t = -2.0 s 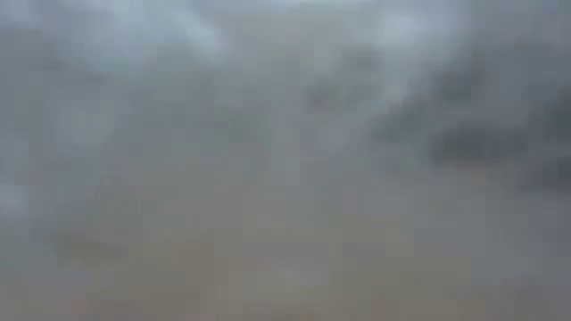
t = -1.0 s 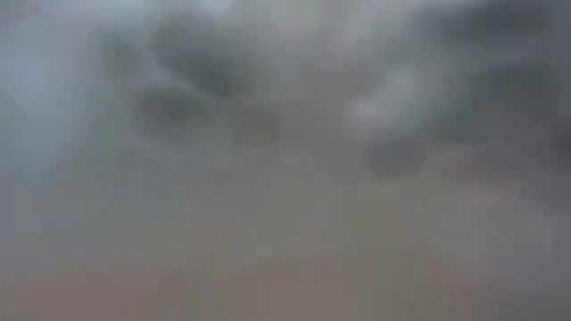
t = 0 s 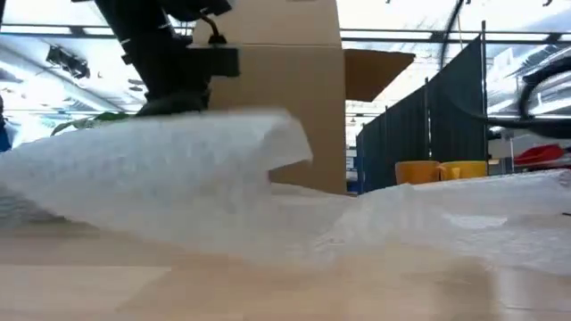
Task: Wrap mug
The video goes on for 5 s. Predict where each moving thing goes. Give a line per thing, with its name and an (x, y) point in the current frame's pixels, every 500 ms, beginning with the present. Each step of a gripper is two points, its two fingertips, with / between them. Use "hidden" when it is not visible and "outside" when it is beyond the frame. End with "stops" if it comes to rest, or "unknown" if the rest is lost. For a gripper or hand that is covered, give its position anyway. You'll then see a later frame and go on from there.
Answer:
bubble wrap sheet: (259, 196) (241, 214) (259, 218) (326, 174) (355, 147) (327, 147) (299, 147) (315, 157) (314, 160) (303, 160) (303, 160)
left gripper: (210, 192)/(214, 187) (223, 146)/(232, 140) (223, 205)/(227, 201) outside outside outside outside outside outside outside outside
right gripper: outside outside outside outside outside outside outside (569, 232)/(569, 227) (485, 165)/(498, 162) (435, 51)/(442, 49) (438, 93)/(445, 90)

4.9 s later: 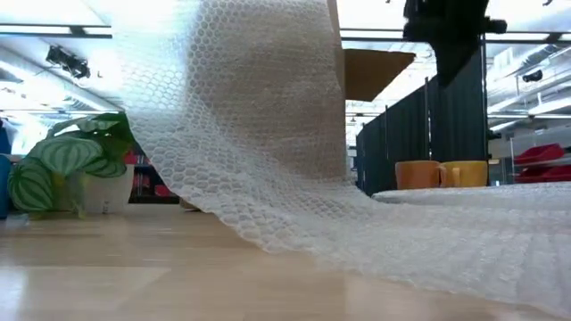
yellow mug: (463, 182) (463, 182) (463, 182) (463, 182) (462, 182) (461, 182) (459, 182) (459, 182) (460, 182) (461, 182) (478, 164)
right gripper: (441, 86)/(447, 84) (425, 118)/(435, 116) (446, 131)/(459, 128) (462, 144)/(477, 141) (459, 167)/(475, 163) (458, 163)/(470, 160) (457, 159)/(466, 157) (460, 164)/(465, 161) (464, 173)/(467, 169) (469, 183)/(468, 177) (482, 164)/(480, 157)

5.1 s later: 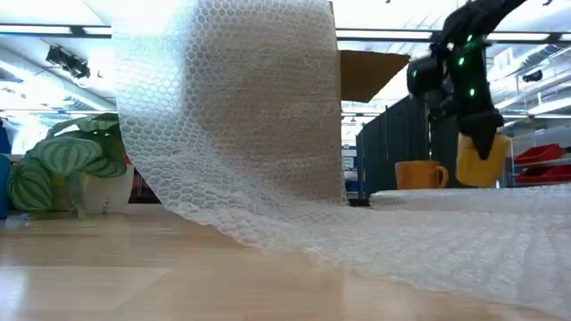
bubble wrap sheet: (299, 160) (296, 160) (285, 159) (276, 159) (272, 159) (272, 160) (262, 171) (259, 182) (272, 192) (290, 210) (294, 210)
yellow mug: (482, 160) (515, 126) (555, 114) hidden hidden (569, 156) (546, 158) (539, 154) (569, 143) hidden hidden
second bubble wrap sheet: (473, 200) (473, 200) (473, 200) (473, 200) (473, 200) (473, 200) (475, 190) (477, 186) (475, 194) stops
left gripper: outside outside outside outside outside outside outside outside (235, 55)/(239, 51) (235, 88)/(241, 84) (223, 178)/(229, 174)
right gripper: (484, 160)/(483, 153) (518, 119)/(516, 110) (569, 94)/(569, 85) outside outside (569, 147)/(569, 138) (556, 152)/(553, 143) (545, 155)/(540, 146) outside outside outside

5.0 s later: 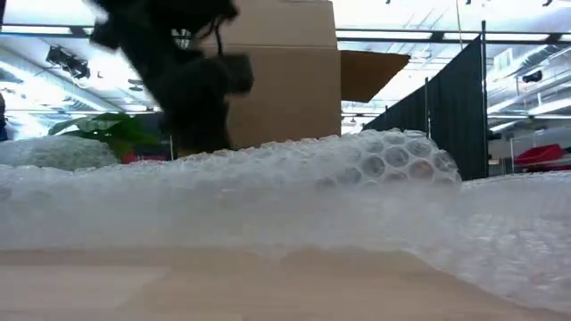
bubble wrap sheet: (294, 210) (282, 205) (265, 185) (263, 185) (273, 203) (261, 199) (250, 192) (246, 190) (241, 187) (241, 196) (227, 192)
yellow mug: hidden hidden hidden hidden hidden hidden hidden hidden hidden (569, 159) (514, 132)
left gripper: (223, 178)/(229, 174) (187, 201)/(194, 196) (174, 139)/(180, 135) (209, 95)/(214, 91) (267, 177)/(273, 173) (231, 191)/(237, 187) (184, 129)/(190, 126) (222, 139)/(228, 136) (295, 211)/(302, 209) (168, 223)/(174, 218) (152, 141)/(159, 136)

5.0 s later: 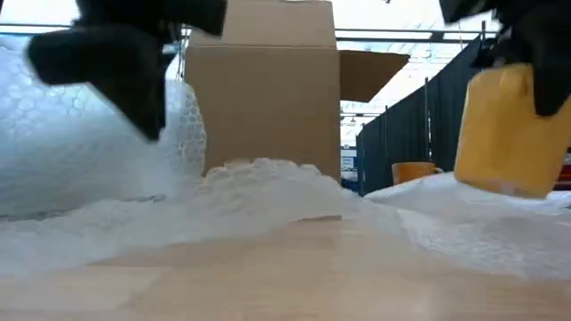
bubble wrap sheet: (227, 192) (225, 192) (223, 192) (224, 193) (227, 202) (230, 205) (241, 205) (257, 205) (272, 205) stops
yellow mug: (514, 132) (487, 141) (460, 151) (516, 138) (438, 170) (478, 177) (437, 173) (410, 160) (395, 144) hidden (569, 129)
second bubble wrap sheet: (468, 194) (468, 197) (468, 200) (468, 199) (472, 197) (483, 193) (470, 193) (451, 196) (433, 202) stops
left gripper: (152, 141)/(159, 136) (233, 158)/(240, 153) (315, 175)/(322, 170) (247, 196)/(254, 193) (223, 215)/(230, 210) (203, 220)/(212, 210) (198, 223)/(206, 205) (160, 218)/(181, 194) (111, 203)/(149, 177) (105, 171)/(135, 147) (114, 162)/(142, 140)
right gripper: (544, 116)/(535, 109) (507, 132)/(501, 124) (469, 149)/(467, 140) (526, 141)/(522, 132) (438, 173)/(439, 164) (476, 181)/(475, 172) (431, 178)/(433, 170) (405, 159)/(408, 151) (393, 135)/(397, 127) outside outside

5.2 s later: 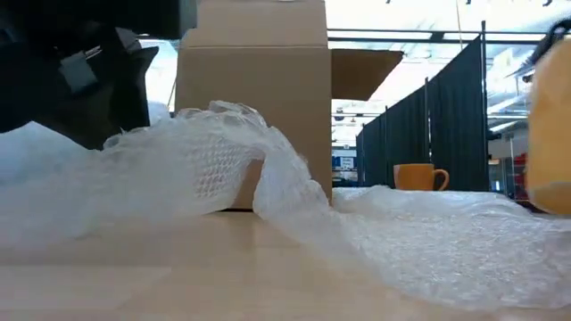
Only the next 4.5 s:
bubble wrap sheet: (272, 203) (272, 228) (272, 232) (272, 232) (272, 232) (270, 230) (262, 217) (254, 200) stops
yellow mug: (569, 129) hidden (512, 132) (466, 163) (472, 132) (509, 134) (519, 155) (462, 141) (476, 156) (486, 174)
second bubble wrap sheet: (433, 202) (451, 203) (446, 202) (425, 198) (407, 197) (397, 196) stops
left gripper: (120, 165)/(150, 143) (143, 178)/(162, 150) (155, 182)/(173, 154) (169, 178)/(185, 151) (200, 165)/(208, 141) (204, 150)/(207, 128) (191, 148)/(195, 126) (236, 131)/(241, 114) (351, 71)/(378, 55) (434, 106)/(483, 81)
right gripper: outside outside (528, 128)/(523, 120) (467, 174)/(468, 165) (482, 123)/(481, 115) (523, 118)/(522, 110) (532, 148)/(530, 139) (467, 141)/(466, 131) (458, 169)/(462, 156) (497, 179)/(504, 167)

